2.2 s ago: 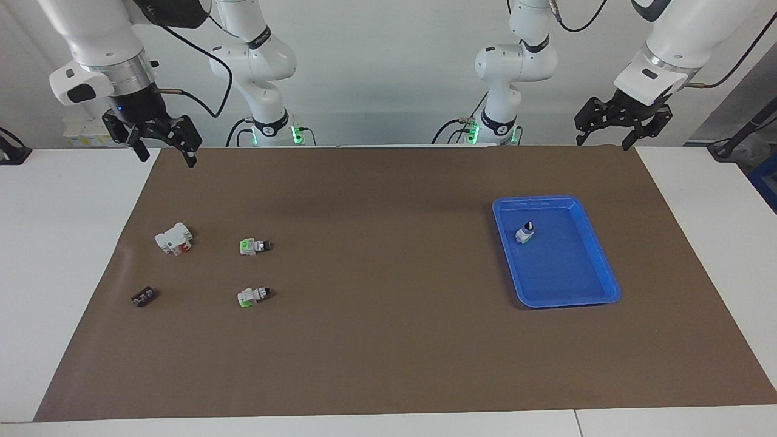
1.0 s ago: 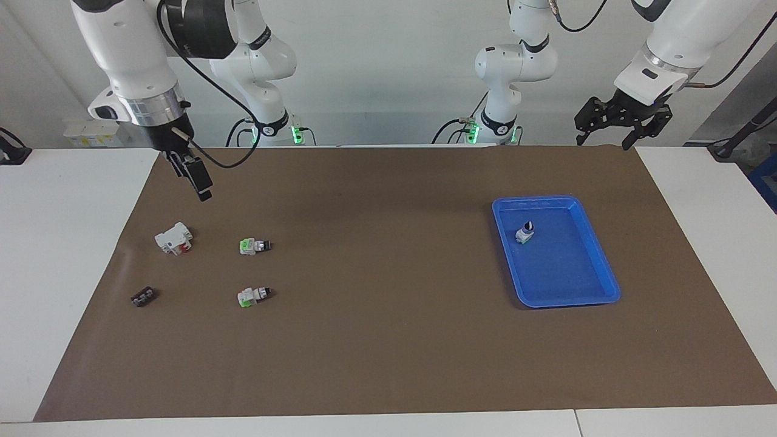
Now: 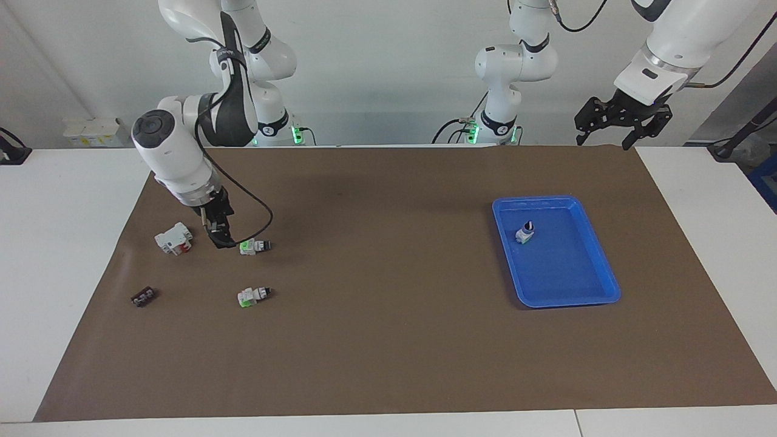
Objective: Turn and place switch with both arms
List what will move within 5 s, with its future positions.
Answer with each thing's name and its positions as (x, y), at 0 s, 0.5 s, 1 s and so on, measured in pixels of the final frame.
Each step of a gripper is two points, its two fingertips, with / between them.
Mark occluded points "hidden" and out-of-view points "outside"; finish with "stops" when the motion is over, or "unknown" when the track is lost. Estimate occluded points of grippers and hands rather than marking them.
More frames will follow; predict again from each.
green and white rotary switch: (254, 246) (254, 246) (254, 245) (259, 241) (278, 217) (340, 180) (408, 154) (425, 149) (435, 145) stops
robot's left gripper: (582, 142)/(625, 146) (582, 142)/(625, 146) (582, 142)/(625, 146) (582, 142)/(625, 146) (582, 142)/(625, 146) (582, 142)/(624, 146) (575, 141)/(618, 146) (525, 135)/(561, 139) (492, 131)/(515, 128) (459, 133)/(474, 127) (447, 136)/(456, 130)
robot's right gripper: (241, 221)/(241, 250) (250, 227)/(248, 254) (251, 235)/(249, 259) (258, 239)/(260, 251) (273, 219)/(276, 231) (336, 184)/(339, 198) (402, 154)/(404, 168) (423, 151)/(426, 165) (432, 146)/(436, 159) stops

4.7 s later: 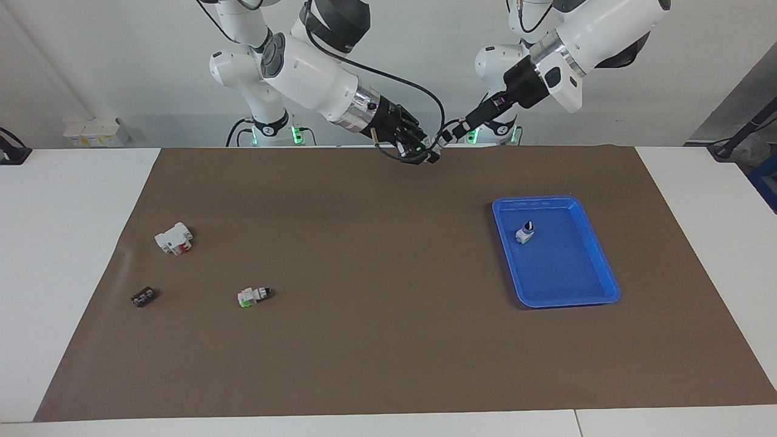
robot's left gripper: (457, 134)/(469, 128) (446, 136)/(455, 130) (447, 142)/(452, 139) stops

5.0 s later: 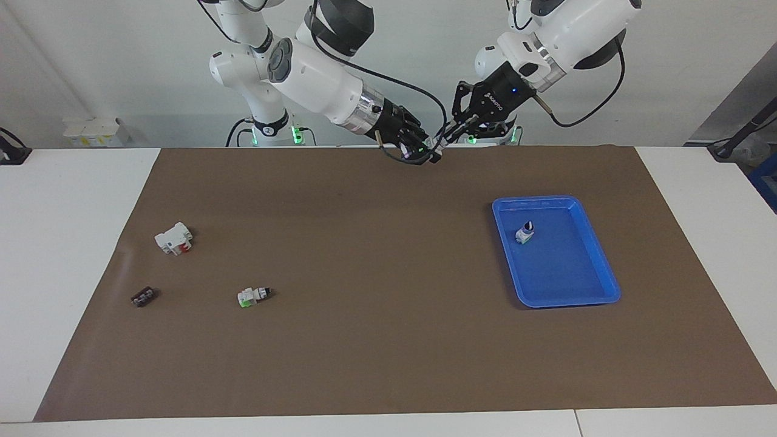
green and white rotary switch: (438, 146) (439, 144) (441, 144) (461, 159) (516, 185) (546, 214) (552, 240) (553, 246) (543, 245) (538, 246) (536, 247)
robot's left gripper: (447, 136)/(450, 139) (449, 134)/(451, 137) (453, 131)/(455, 135) (471, 145)/(474, 149) (535, 176)/(539, 178) (553, 200)/(556, 203) (564, 237)/(566, 240) (554, 238)/(555, 241) (546, 237)/(548, 239) (544, 236)/(545, 239) (539, 224)/(552, 247)
robot's right gripper: (435, 146)/(438, 159) (436, 143)/(440, 157) (426, 136)/(433, 166) (398, 134)/(407, 162) (335, 158)/(356, 172) (232, 182)/(268, 190) (151, 171)/(193, 176) (146, 167)/(189, 169) stops

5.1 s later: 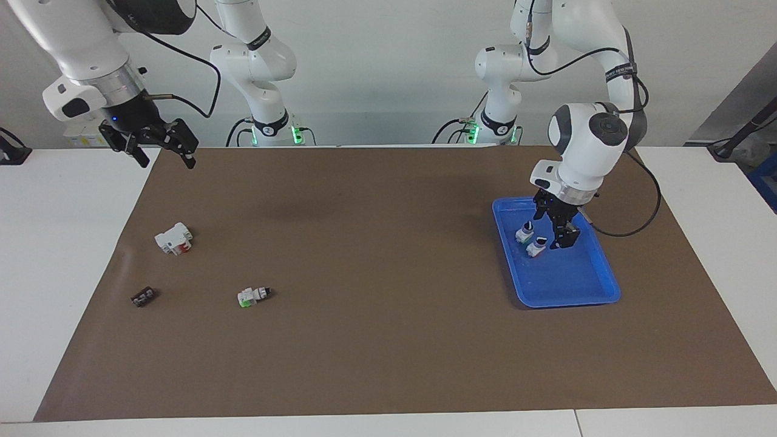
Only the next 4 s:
robot's left gripper: (539, 221)/(555, 247) (533, 210)/(561, 231) (545, 198)/(577, 214) (559, 174)/(600, 181) (566, 149)/(609, 156) (570, 145)/(612, 151) (571, 146)/(614, 151) (573, 146)/(616, 150) (578, 150)/(622, 153)

